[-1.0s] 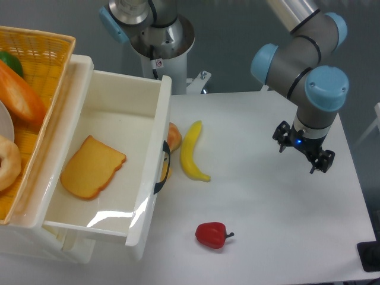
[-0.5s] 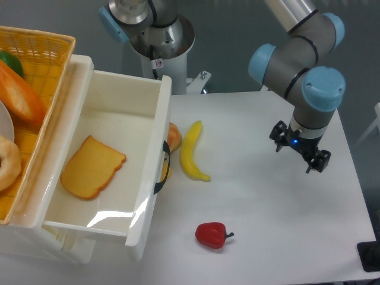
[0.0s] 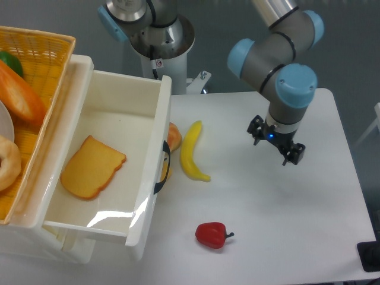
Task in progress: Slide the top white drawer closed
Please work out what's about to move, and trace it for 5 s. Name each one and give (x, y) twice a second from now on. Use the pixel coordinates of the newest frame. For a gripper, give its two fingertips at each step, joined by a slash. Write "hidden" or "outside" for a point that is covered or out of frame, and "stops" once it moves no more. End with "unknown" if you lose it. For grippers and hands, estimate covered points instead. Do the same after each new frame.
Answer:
white drawer with black handle: (109, 160) (109, 160) (109, 160) (109, 160) (108, 160) (107, 160) (95, 159) (82, 158) (67, 156) (53, 155) (49, 154)
slice of toast: (92, 168) (92, 168) (92, 168) (92, 168) (92, 168) (91, 168) (79, 166) (66, 165) (52, 163) (39, 162) hidden
gripper: (285, 161)/(258, 142) (255, 168)/(233, 156) (210, 166)/(210, 166) (184, 167)/(184, 167) (178, 171)/(178, 171) (171, 171)/(171, 171) (162, 170)/(162, 170) (145, 169)/(145, 169) (125, 167)/(125, 167) (102, 173)/(102, 173) (96, 174)/(96, 174)

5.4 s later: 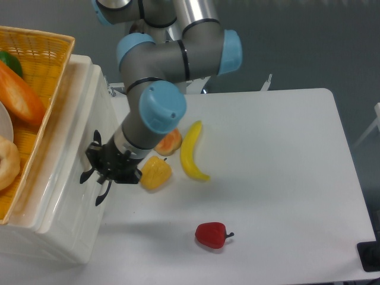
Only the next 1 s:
gripper: (97, 178)/(97, 178) (158, 199)/(137, 188) (235, 191)/(199, 182)

